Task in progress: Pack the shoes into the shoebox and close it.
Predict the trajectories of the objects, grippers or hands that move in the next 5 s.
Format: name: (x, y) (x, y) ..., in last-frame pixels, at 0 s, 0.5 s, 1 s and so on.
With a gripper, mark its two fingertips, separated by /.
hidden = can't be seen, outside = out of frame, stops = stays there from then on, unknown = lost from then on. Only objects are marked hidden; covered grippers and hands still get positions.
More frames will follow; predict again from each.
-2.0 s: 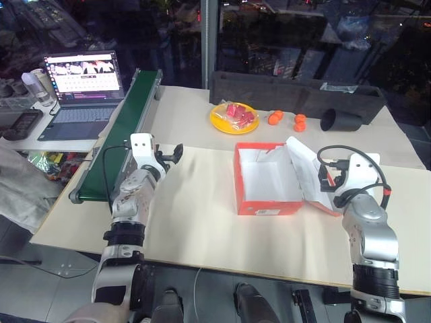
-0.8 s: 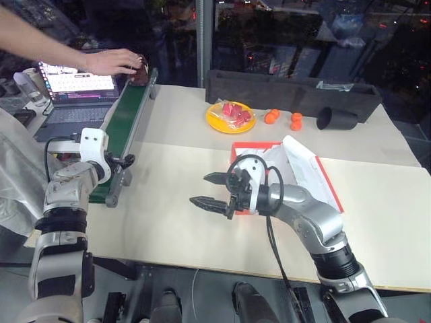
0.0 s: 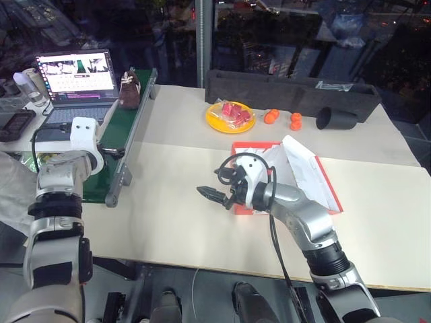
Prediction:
brown shoe with pink markings: (129, 91) (122, 108) (113, 126) (115, 136) (114, 138) (116, 138) (106, 108) (180, 103) (226, 115) (230, 119) (229, 119)
left gripper: (86, 145)/(123, 152) (83, 140)/(119, 147) (82, 136)/(118, 143) (98, 149)/(123, 154) (102, 151)/(123, 156) (102, 151)/(123, 156) (98, 128)/(114, 122) (169, 122)/(180, 122) (213, 133)/(222, 136) (217, 136)/(226, 139) (216, 136)/(225, 139)
right gripper: (197, 188)/(214, 171) (199, 183)/(218, 168) (201, 180)/(220, 166) (203, 172)/(223, 159) (205, 170)/(225, 157) (206, 168)/(227, 155) (209, 166)/(230, 154) (218, 121)/(238, 123) (231, 116)/(237, 113) stops

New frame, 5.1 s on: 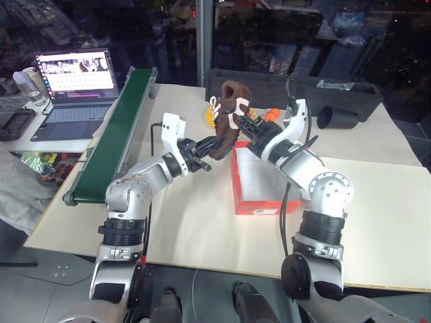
brown shoe with pink markings: (229, 118) (230, 116) (271, 105) (280, 150) (282, 177) (281, 181) (281, 185) stops
brown shoe with pink markings: hidden hidden hidden hidden hidden hidden hidden (148, 69) (144, 78) (138, 91) (131, 107)
red shoebox with hinged lid: (277, 177) (277, 177) (277, 177) (278, 177) (282, 179) (286, 182) (289, 184) stops
left gripper: (216, 136)/(225, 139) (217, 135)/(226, 137) (223, 155)/(232, 161) (225, 172)/(232, 185) (196, 166)/(210, 176) (150, 146)/(175, 152) (112, 134)/(146, 136) (104, 150)/(139, 154) (103, 154)/(139, 159) (98, 153)/(134, 158) (92, 151)/(129, 157)
right gripper: (232, 116)/(238, 113) (233, 114)/(239, 112) (275, 104)/(282, 101) (283, 146)/(287, 141) (270, 160)/(276, 152) (243, 144)/(256, 132) (217, 140)/(235, 123) (197, 180)/(214, 158) (195, 181)/(214, 162) (199, 178)/(219, 162) (202, 176)/(223, 162)

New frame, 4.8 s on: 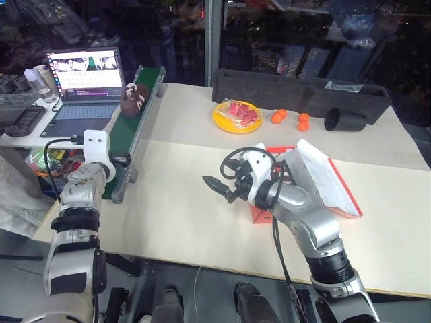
brown shoe with pink markings: (134, 100) (126, 117) (123, 133) (140, 127) (176, 96) (216, 119) (230, 131) (230, 126) (232, 120) (280, 123) (284, 160)
left gripper: (92, 151)/(129, 157) (92, 151)/(129, 157) (99, 151)/(126, 156) (124, 142)/(142, 145) (167, 118)/(183, 118) (207, 135)/(223, 138) (221, 147)/(235, 150) (221, 143)/(235, 147) (221, 148)/(239, 163) (219, 169)/(234, 191) (220, 179)/(231, 207)
right gripper: (202, 177)/(223, 162) (202, 175)/(223, 161) (204, 173)/(226, 159) (210, 161)/(231, 153) (220, 135)/(241, 139) (232, 120)/(244, 116) (230, 114)/(245, 117) (237, 120)/(247, 118) (241, 116)/(249, 113) (289, 117)/(295, 113) (290, 151)/(293, 146)

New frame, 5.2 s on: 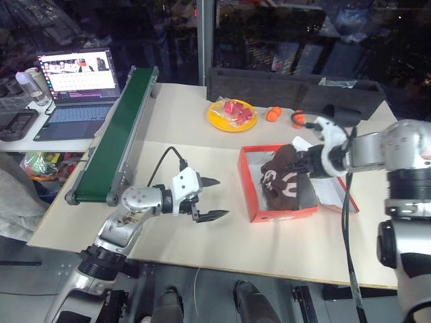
brown shoe with pink markings: (279, 184) (272, 183) (265, 188) (261, 192) (273, 186) (288, 189) (287, 188) (286, 187) (282, 185) (277, 184) (275, 181)
brown shoe with pink markings: (281, 178) (260, 182) (252, 188) (252, 199) (265, 193) (278, 197) (276, 195) (275, 194) (271, 193) (268, 192) (266, 190)
red shoebox with hinged lid: (288, 182) (278, 183) (271, 189) (273, 194) (284, 188) (299, 192) (298, 190) (297, 190) (292, 188) (288, 186) (286, 180)
right gripper: (284, 168)/(287, 162) (259, 176)/(262, 171) (249, 182)/(252, 176) (242, 188)/(245, 180) (246, 177)/(249, 170) (291, 149)/(297, 146) (352, 184)/(358, 180) (358, 227)/(363, 223) (351, 217)/(356, 213) (343, 207)/(348, 203) (348, 183)/(354, 179)

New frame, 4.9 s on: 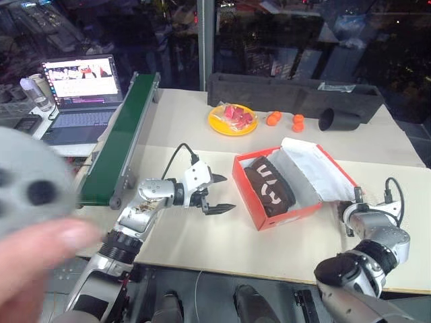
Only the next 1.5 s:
red shoebox with hinged lid: (286, 184) (284, 176) (281, 183) (281, 183)
right gripper: (340, 200)/(345, 196) (333, 147)/(341, 143) (282, 157)/(288, 155) (271, 176)/(275, 172)

